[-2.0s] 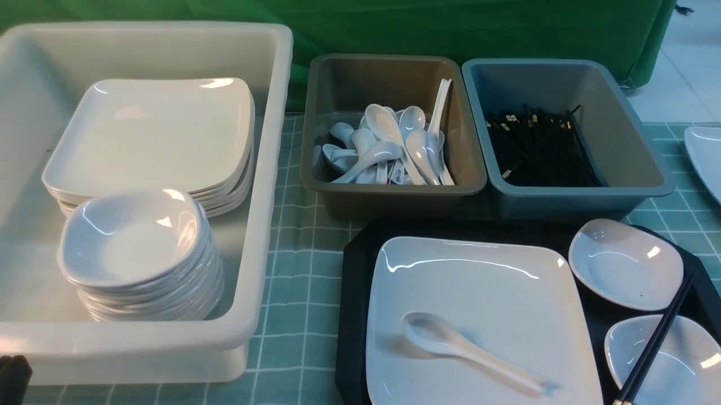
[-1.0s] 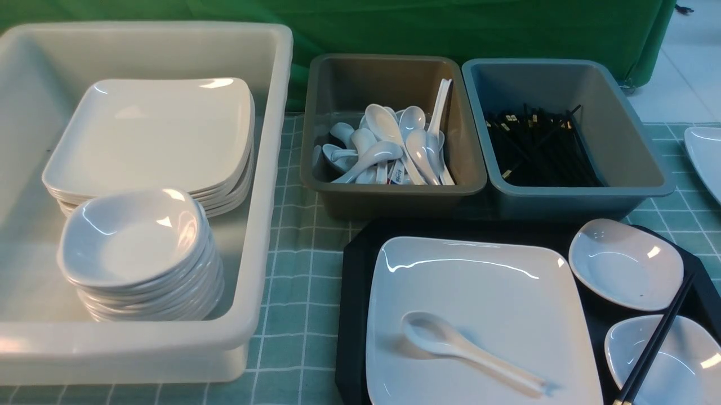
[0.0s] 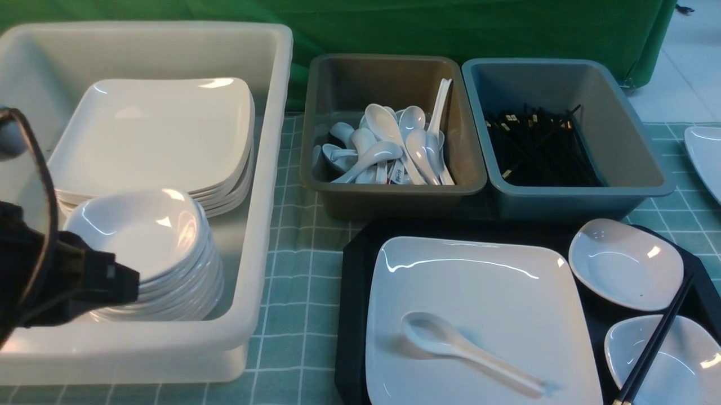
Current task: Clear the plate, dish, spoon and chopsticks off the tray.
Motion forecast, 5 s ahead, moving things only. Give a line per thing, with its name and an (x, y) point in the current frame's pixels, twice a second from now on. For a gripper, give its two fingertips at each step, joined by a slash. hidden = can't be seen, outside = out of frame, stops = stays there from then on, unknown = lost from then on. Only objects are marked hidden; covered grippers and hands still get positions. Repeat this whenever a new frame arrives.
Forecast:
black chopsticks: (653, 341) (653, 341) (653, 341) (659, 347) (668, 329) (652, 257) (599, 110) (535, 139) stops
robot's left gripper: (129, 283)/(129, 283) (238, 403)/(238, 403) (257, 398)/(257, 398) (264, 381)/(264, 381) (267, 371)/(268, 372) (270, 364)/(271, 365) (268, 384)/(269, 385) (269, 386)/(269, 386) (341, 335)/(342, 336) (505, 327)/(509, 334) (515, 339)/(527, 393)
robot's right gripper: outside (697, 329)/(707, 329) (632, 336)/(692, 347) (625, 360)/(681, 370) (647, 370)/(659, 372) (641, 271)/(653, 273) (576, 70)/(584, 75) (542, 92)/(561, 102) (628, 4)/(631, 4) outside outside

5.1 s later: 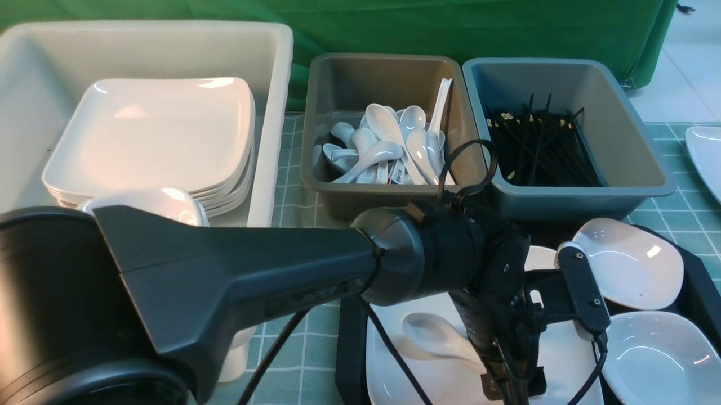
white soup spoon: (475, 352) (487, 384) (416, 163) (391, 91) (397, 118) (400, 135) stops
small white dish: (660, 362) (660, 362) (660, 362) (660, 362) (660, 362) (660, 362) (659, 361) (664, 363) (572, 310) (319, 167) (123, 129)
robot's left gripper: (511, 340)/(522, 394) (505, 352)/(506, 355) (465, 39)/(468, 40) (393, 14)/(417, 23) (385, 188)/(387, 189) (401, 354)/(401, 354) (293, 283)/(294, 283) (145, 234)/(146, 234) (125, 231)/(126, 231) outside outside
robot's right gripper: outside outside outside outside outside outside outside/(673, 394) outside/(639, 394) (663, 316)/(669, 313) (420, 104)/(425, 99) (105, 160)/(110, 154)

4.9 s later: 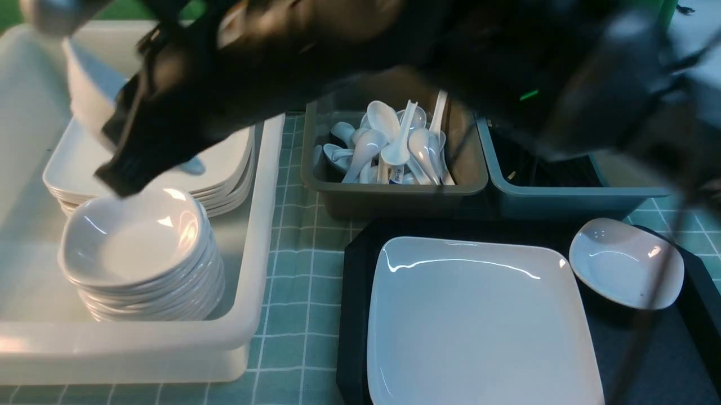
small white dish: (126, 110) (110, 205) (124, 228) (128, 229) stops
small white dish: (626, 264) hidden (626, 264) (626, 264) (626, 264) (626, 264) (657, 281) (376, 97) (99, 185) (126, 230) (130, 224)
robot's left gripper: outside outside outside (69, 224)/(70, 225) (59, 239)/(61, 239) (50, 238)/(52, 239) (48, 238)/(50, 239) (35, 237)/(36, 237) outside outside outside
robot's right gripper: (115, 130)/(121, 123) (101, 225)/(110, 211) (125, 250)/(161, 194) (605, 156)/(614, 150) (610, 296)/(656, 273) (595, 306)/(622, 290) (621, 284)/(626, 281) (341, 111)/(346, 107) (77, 207)/(81, 201) (79, 247)/(105, 207) (515, 62)/(516, 61)

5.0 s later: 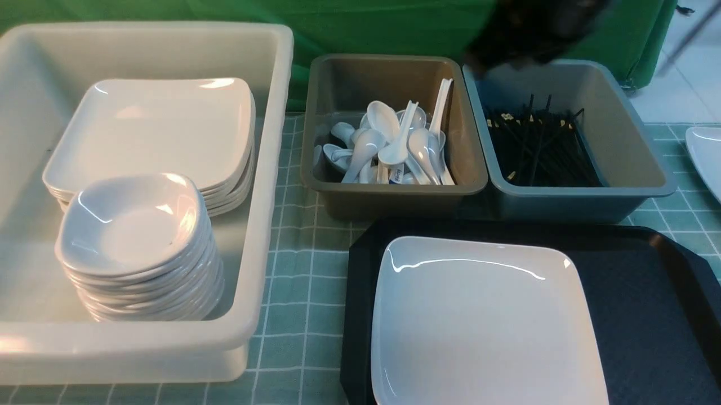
white square plate: (487, 331) (487, 331) (504, 330) (573, 329) (575, 332) (575, 332) (572, 327) (565, 314) (556, 311) (534, 292) (505, 261)
robot's left gripper: outside (115, 334)/(116, 334) (200, 347)/(201, 347) (263, 355)/(264, 356) (421, 361)/(423, 363) (445, 355)/(488, 368) (476, 365)/(491, 368) (475, 319)/(479, 320) (468, 279)/(470, 279) (441, 244)/(444, 244) (427, 207)/(430, 207)
robot's right gripper: (515, 62)/(516, 61) (618, 329)/(653, 335) (575, 345)/(587, 347) (672, 358)/(690, 362) outside outside outside outside outside stops

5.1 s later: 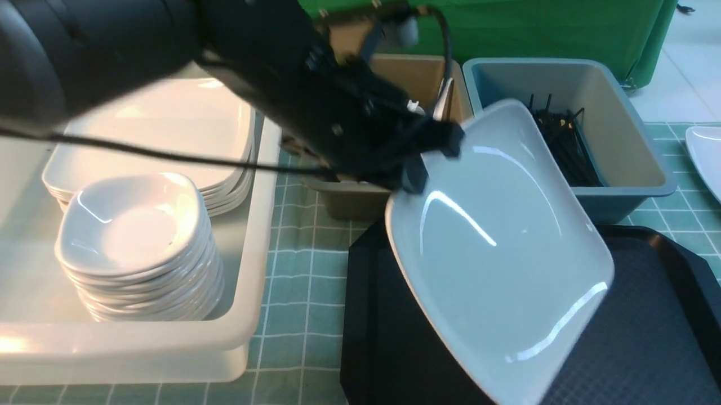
white square plate: (499, 254) (263, 82) (116, 51) (123, 87) (149, 113) (150, 133) stops
robot's left gripper: (415, 182)/(418, 183) outside outside (33, 84)/(34, 83) (38, 128)/(56, 119) (9, 19)/(25, 15) outside outside outside outside outside

